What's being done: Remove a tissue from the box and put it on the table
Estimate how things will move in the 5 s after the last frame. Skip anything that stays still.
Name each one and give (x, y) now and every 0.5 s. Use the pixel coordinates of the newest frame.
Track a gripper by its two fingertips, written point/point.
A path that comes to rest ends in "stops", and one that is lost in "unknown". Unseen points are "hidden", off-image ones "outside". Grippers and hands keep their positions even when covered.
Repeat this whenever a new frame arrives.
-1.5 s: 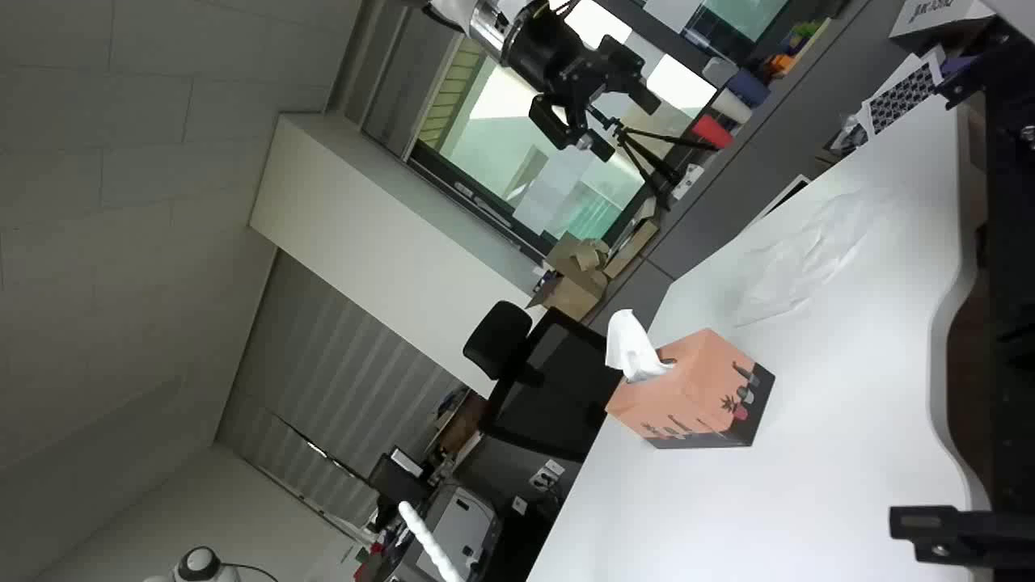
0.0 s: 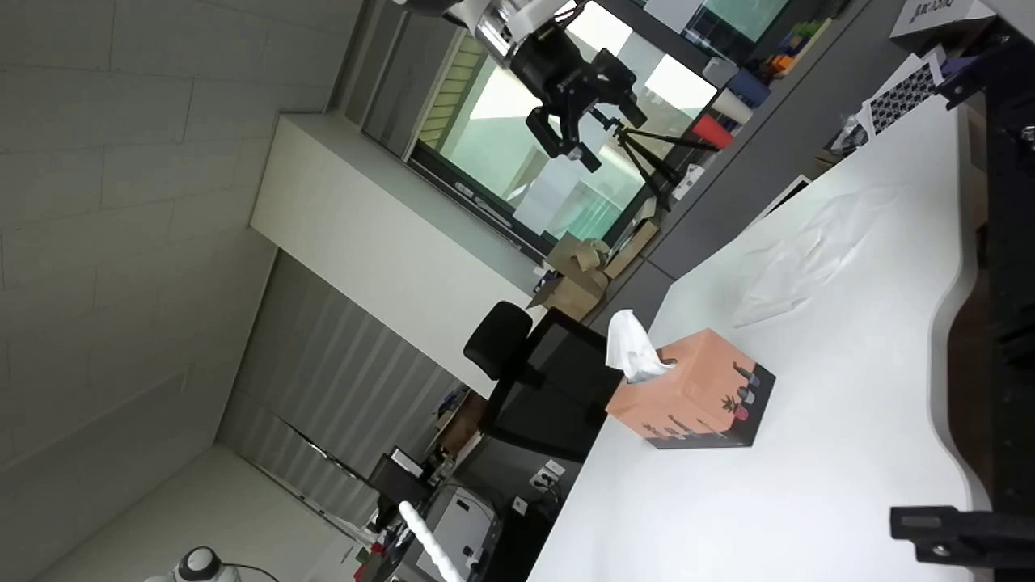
white tissue: (634, 348) (634, 348) (634, 348) (634, 348) (634, 348) (634, 348) (634, 348) (634, 348) (635, 348) (630, 322) (628, 293)
black two-finger gripper: (595, 168)/(642, 123) (616, 228)/(664, 188) (616, 276)/(664, 242) (609, 291)/(658, 258) (599, 291)/(647, 261) (588, 306)/(634, 280) (586, 329)/(630, 308) (593, 331)/(624, 316) (604, 318)/(615, 313) (595, 289)/(602, 285) (592, 253)/(598, 249)

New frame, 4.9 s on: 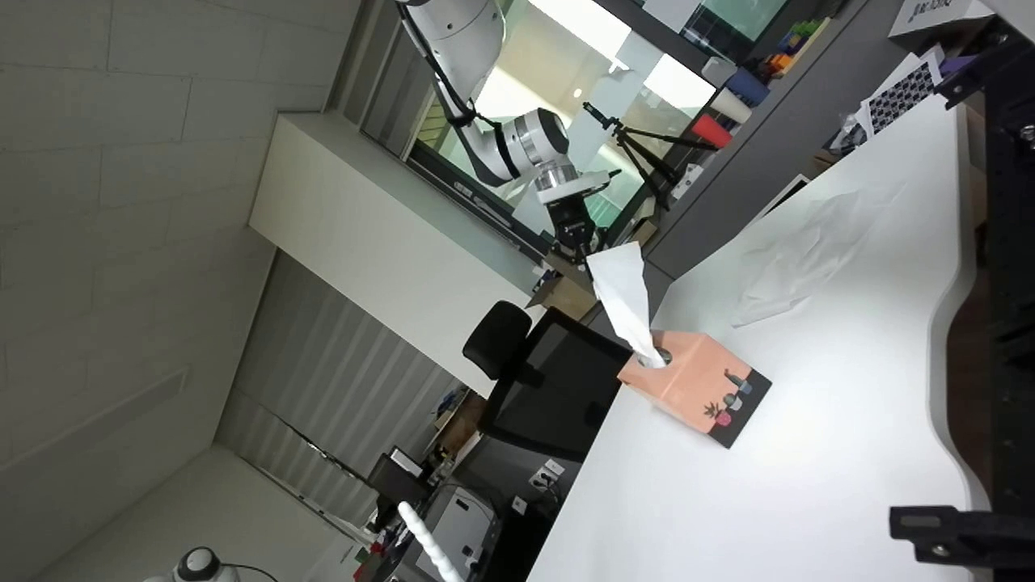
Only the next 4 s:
white tissue: (624, 297) (642, 280) (697, 254) (723, 257) (745, 263) (754, 277) (753, 282) (739, 276) (736, 267)
black two-finger gripper: (584, 262)/(590, 259) (614, 231)/(619, 226) (660, 222)/(663, 215) (683, 231)/(685, 224) (705, 247)/(707, 241) (721, 277)/(724, 272) (722, 290)/(729, 277) (690, 289)/(706, 256) (670, 280)/(689, 238)

